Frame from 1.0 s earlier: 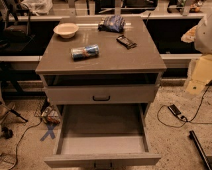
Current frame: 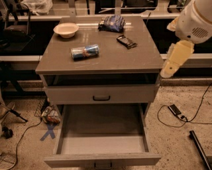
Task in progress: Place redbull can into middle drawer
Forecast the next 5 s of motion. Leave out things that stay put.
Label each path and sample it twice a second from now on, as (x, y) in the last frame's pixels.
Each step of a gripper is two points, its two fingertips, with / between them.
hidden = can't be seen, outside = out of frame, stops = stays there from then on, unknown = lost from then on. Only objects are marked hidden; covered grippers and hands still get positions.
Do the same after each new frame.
blue and silver Red Bull can: (85, 52) (85, 52) (85, 52) (85, 52) (85, 52) (85, 52) (85, 52) (84, 53) (85, 52) (95, 50) (106, 52)
robot gripper with yellow fingers: (165, 76)/(163, 69) (139, 57)/(139, 49) (114, 52)/(113, 44) (107, 57)/(106, 47) (99, 62)/(99, 50) (95, 62)/(96, 50) (91, 62)/(92, 49) (90, 60)/(90, 51) (90, 58)/(91, 50) (101, 57)/(102, 49) (111, 60)/(112, 52)

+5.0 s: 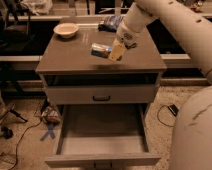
blue and silver Red Bull can: (106, 52) (108, 53) (112, 58) (126, 73) (130, 93) (124, 102) (118, 111) (112, 119) (109, 125) (109, 130) (111, 133)
robot gripper with yellow fingers: (111, 60)/(112, 52) (113, 62)/(113, 53) (116, 67)/(118, 58) (130, 83)/(131, 74) (133, 102)/(134, 94) (126, 111)/(128, 103) (119, 119)/(121, 112) (114, 127)/(116, 119) (109, 132)/(112, 125) (108, 135)/(111, 129) (109, 137)/(112, 131)

